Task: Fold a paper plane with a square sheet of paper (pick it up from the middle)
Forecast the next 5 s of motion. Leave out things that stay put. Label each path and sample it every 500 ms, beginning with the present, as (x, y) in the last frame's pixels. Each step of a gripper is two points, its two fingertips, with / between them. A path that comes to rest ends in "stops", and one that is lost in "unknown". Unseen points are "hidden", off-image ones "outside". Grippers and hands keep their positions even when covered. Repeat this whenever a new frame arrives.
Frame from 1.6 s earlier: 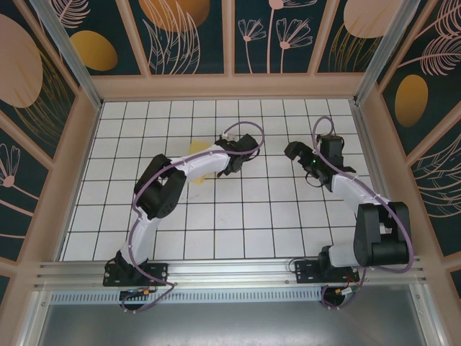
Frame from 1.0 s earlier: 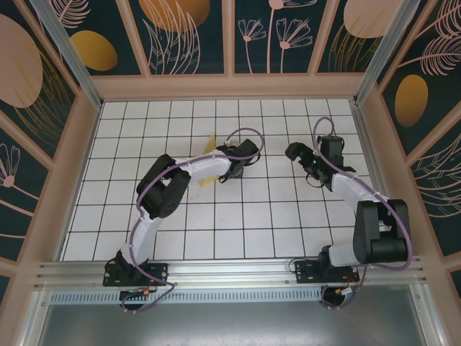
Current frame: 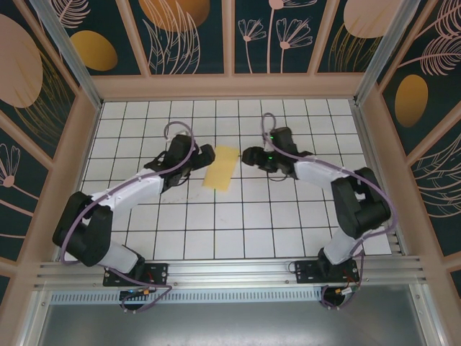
yellow paper sheet: (221, 168) (222, 170) (222, 171) (225, 173) (228, 175) stops
robot's left gripper: (187, 160)/(209, 152) (164, 177)/(184, 164) (171, 175)/(189, 162) (201, 169)/(210, 163) (219, 171)/(224, 168) (218, 174)/(223, 171) (218, 174)/(223, 170) (218, 174)/(223, 170) (218, 174)/(223, 170) (217, 175)/(222, 171) (212, 182)/(217, 178)
robot's right gripper: (244, 158)/(256, 162) (207, 166)/(215, 167) (211, 178)/(219, 176) (234, 167)/(247, 170) (239, 174)/(251, 181) (234, 186)/(244, 191) (231, 187)/(241, 193) (231, 184)/(242, 188) (226, 188)/(237, 192) (229, 187)/(239, 190) (226, 190)/(229, 191)

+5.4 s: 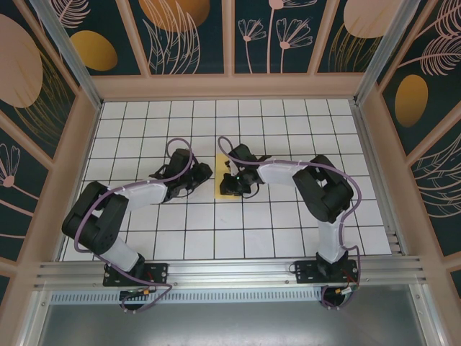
robot's left gripper: (205, 175)/(210, 172) (217, 173)/(222, 170) (226, 182)/(228, 181) (224, 183)/(226, 182) (225, 183)/(226, 182) (225, 183)/(226, 182) (225, 183)/(226, 182) (225, 183)/(226, 182) (224, 175)/(227, 174) (220, 170)/(222, 169) (220, 173)/(221, 172)
robot's right gripper: (223, 194)/(225, 194) (236, 189)/(243, 189) (248, 181)/(258, 187) (243, 186)/(253, 192) (242, 185)/(252, 191) (240, 187)/(247, 192) (244, 182)/(249, 186) (244, 185)/(248, 188) (246, 189)/(247, 189) (244, 188)/(244, 188) (235, 183)/(235, 183)

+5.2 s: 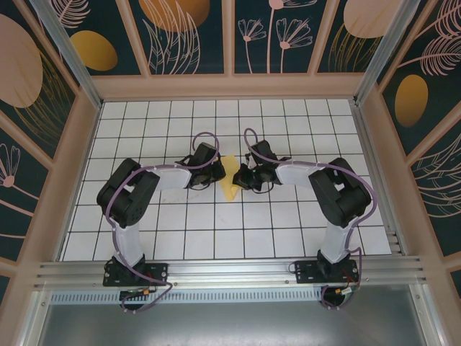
robot's left gripper: (221, 173)/(222, 173) (218, 170)/(219, 170) (220, 170)/(220, 169) (220, 170)/(221, 169) (220, 170)/(221, 169) (221, 170)/(222, 169) (221, 170)/(222, 169) (221, 170)/(222, 169) (209, 163)/(212, 162) (211, 167)/(214, 166) (220, 171)/(220, 171)
robot's right gripper: (234, 184)/(234, 184) (232, 182)/(232, 182) (230, 181)/(230, 181) (229, 180)/(229, 180) (229, 182)/(229, 182) (228, 181)/(228, 181) (228, 182)/(228, 182) (227, 182)/(228, 182) (224, 180)/(228, 182) (227, 181)/(229, 182) (229, 182)/(229, 182)

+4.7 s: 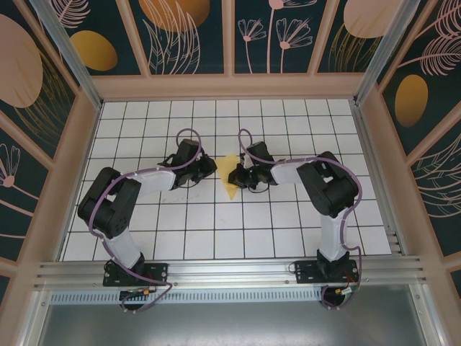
robot's left gripper: (213, 168)/(215, 167) (224, 175)/(224, 175) (224, 180)/(225, 179) (224, 180)/(224, 180) (224, 180)/(224, 180) (224, 180)/(224, 179) (224, 178)/(225, 177) (230, 173)/(232, 172) (227, 183)/(228, 183) stops
robot's right gripper: (229, 182)/(229, 182) (229, 182)/(229, 182) (229, 182)/(229, 182) (231, 181)/(231, 181) (237, 181)/(238, 181) (238, 180)/(238, 180) (239, 180)/(239, 181) (239, 180)/(239, 180) (238, 180)/(239, 180) (238, 176)/(238, 176) (233, 191)/(233, 191)

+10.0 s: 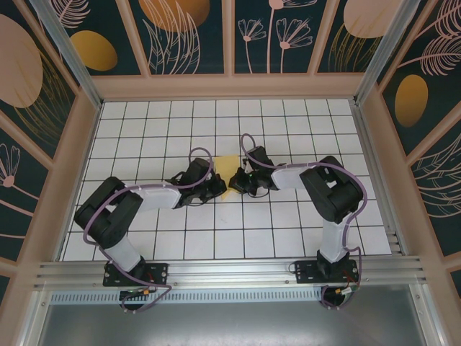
robot's right gripper: (229, 187)/(230, 187) (228, 184)/(228, 185) (229, 185)/(229, 185) (227, 184)/(228, 184) (235, 169)/(235, 169) (232, 169)/(232, 169) (229, 180)/(229, 180) (238, 172)/(239, 172) (229, 174)/(229, 174) (228, 183)/(228, 183) (228, 183)/(228, 183)

